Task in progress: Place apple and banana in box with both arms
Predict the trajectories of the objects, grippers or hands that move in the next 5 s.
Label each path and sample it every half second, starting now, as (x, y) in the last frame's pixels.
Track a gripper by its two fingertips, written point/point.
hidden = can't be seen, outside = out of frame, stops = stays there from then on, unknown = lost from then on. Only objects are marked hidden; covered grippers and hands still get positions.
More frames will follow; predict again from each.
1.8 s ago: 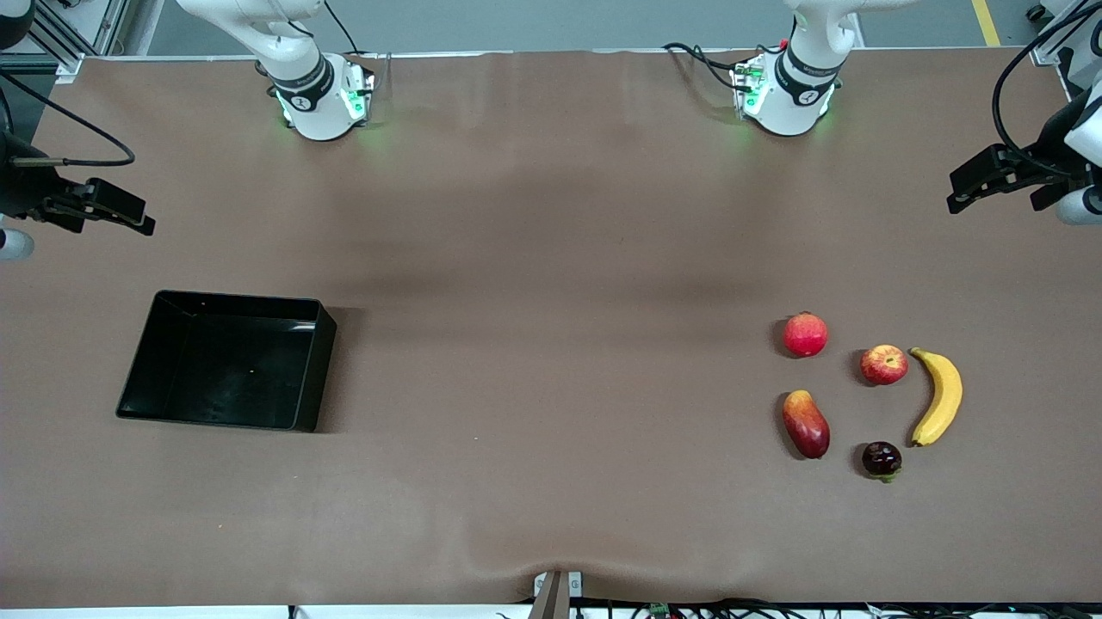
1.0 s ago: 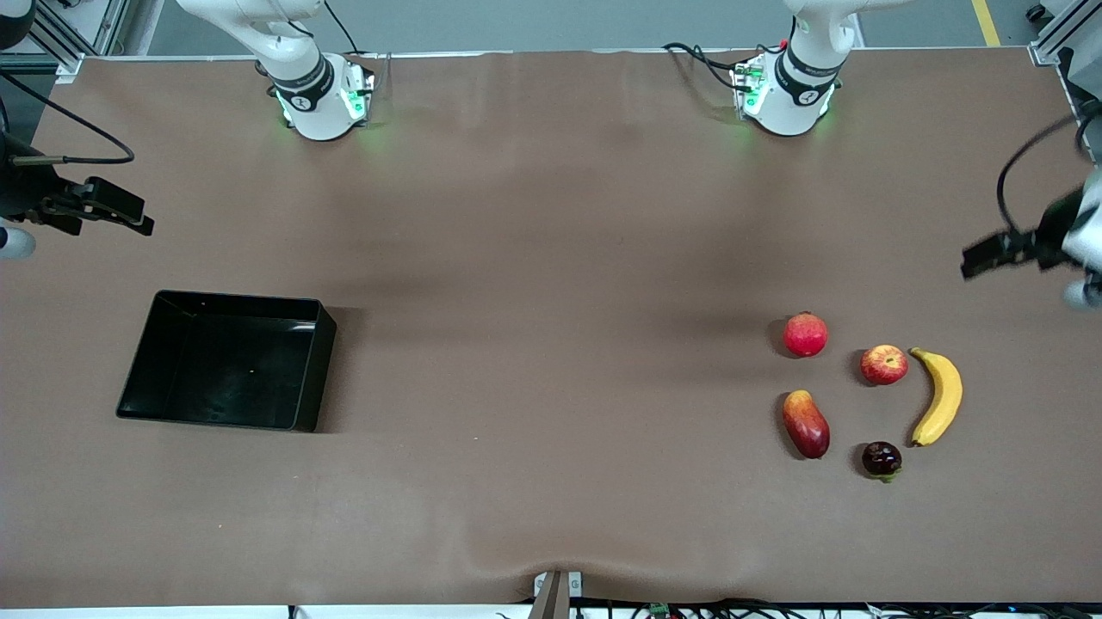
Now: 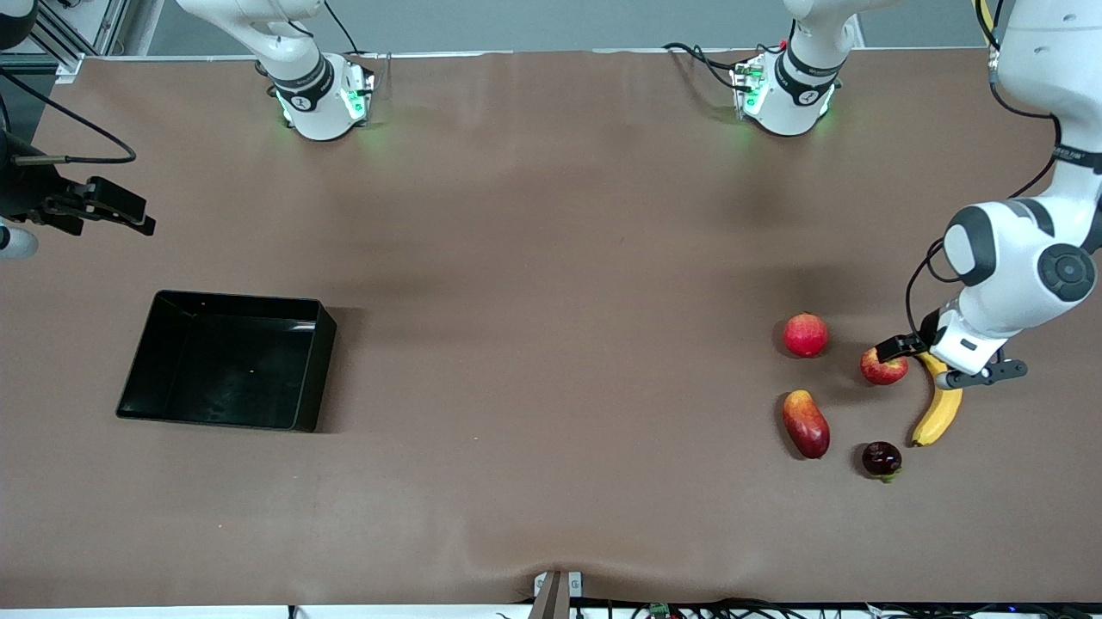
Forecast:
black box: (227, 361) (227, 361) (227, 361) (227, 361) (227, 361) (227, 361) (229, 355) (312, 350) (407, 345) (507, 335) (580, 326)
red-yellow apple: (883, 365) (883, 365) (884, 376) (883, 387) (880, 395) (874, 397) (868, 396) (849, 389) (828, 382) (805, 377) (750, 364)
robot's left gripper: (883, 359)/(928, 351) (869, 361)/(912, 353) (871, 365)/(904, 360) (865, 381)/(901, 378) (866, 386)/(905, 384) (852, 388)/(893, 388) (848, 388)/(889, 389) (833, 375)/(875, 375) (810, 373)/(851, 369) (789, 370)/(828, 363) (736, 365)/(773, 352)
robot's right gripper: (85, 229)/(151, 229) (83, 234)/(148, 235) (66, 292)/(125, 291) (80, 347)/(131, 344) (107, 365)/(152, 362) (142, 366)/(165, 365) (154, 363)/(155, 363) (193, 370)/(194, 370) (320, 358)/(322, 358) (428, 343)/(431, 343) (505, 320)/(509, 320)

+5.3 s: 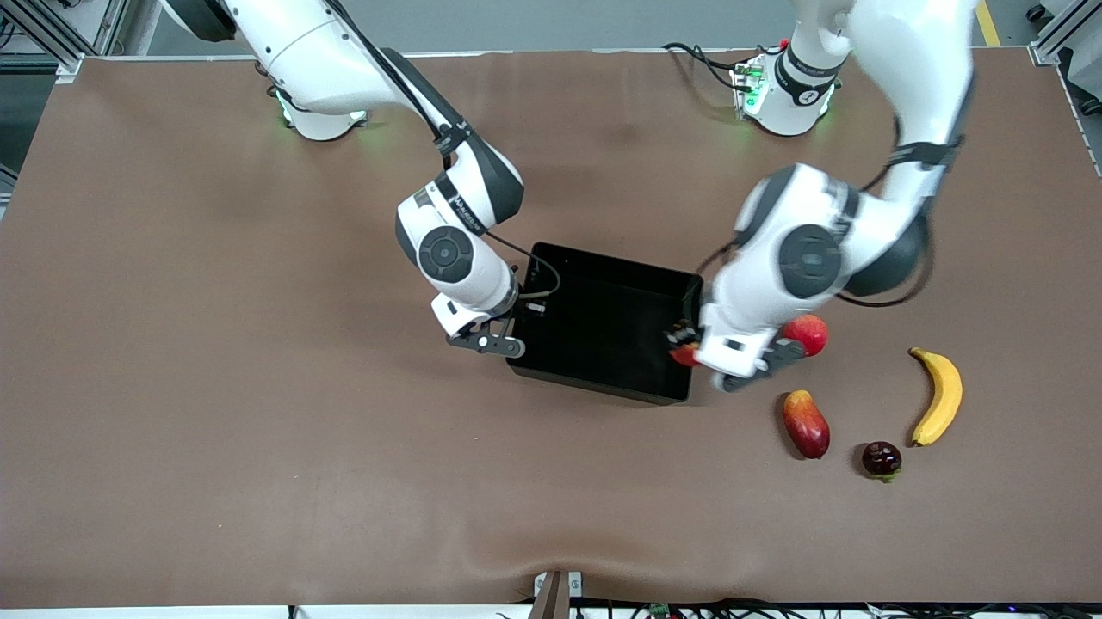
red-yellow apple: (691, 347) hidden hidden hidden hidden (656, 322) stops
yellow banana: (940, 395) (940, 395) (940, 395) (940, 395) (940, 395) (940, 395) (940, 395) (940, 395) (930, 389) (913, 379) (777, 355)
robot's left gripper: (674, 345)/(709, 328) (624, 318)/(655, 300) (635, 323)/(664, 305) (635, 329)/(667, 309) (677, 353)/(720, 324) (786, 376)/(832, 353) (855, 381)/(903, 370) (923, 378)/(974, 384) (932, 379)/(974, 388) (918, 369)/(940, 375) (784, 337)/(808, 337)
robot's right gripper: (520, 315)/(526, 316) (507, 315)/(544, 321) (474, 317)/(522, 324) (398, 342)/(448, 341) (348, 346)/(397, 342) (291, 345)/(342, 341) (282, 337)/(334, 332) (259, 320)/(313, 315) (254, 318)/(308, 313) (213, 296)/(270, 292) (143, 271)/(202, 268)

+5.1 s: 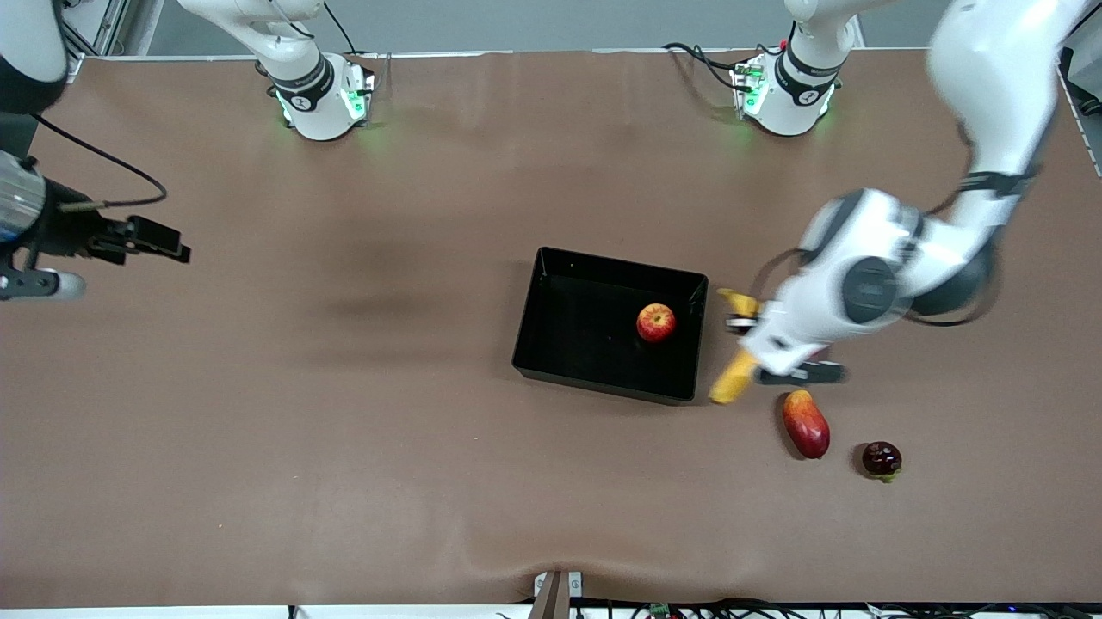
yellow banana: (740, 349) (625, 338) (581, 332) (570, 328) stops
robot's left gripper: (739, 329)/(762, 328) (622, 323)/(643, 317) (577, 315)/(596, 310) (568, 314)/(591, 309) (644, 354)/(697, 338) (808, 328)/(876, 312) (899, 279)/(976, 271) (929, 230)/(1006, 225) (921, 204)/(996, 200) (916, 205)/(990, 202) (912, 204)/(986, 201)
robot's right gripper: (126, 258)/(186, 256) (80, 216)/(141, 220) (79, 200)/(144, 207) (74, 203)/(139, 208) (40, 220)/(112, 221) (46, 217)/(116, 220) (56, 210)/(125, 213) stops

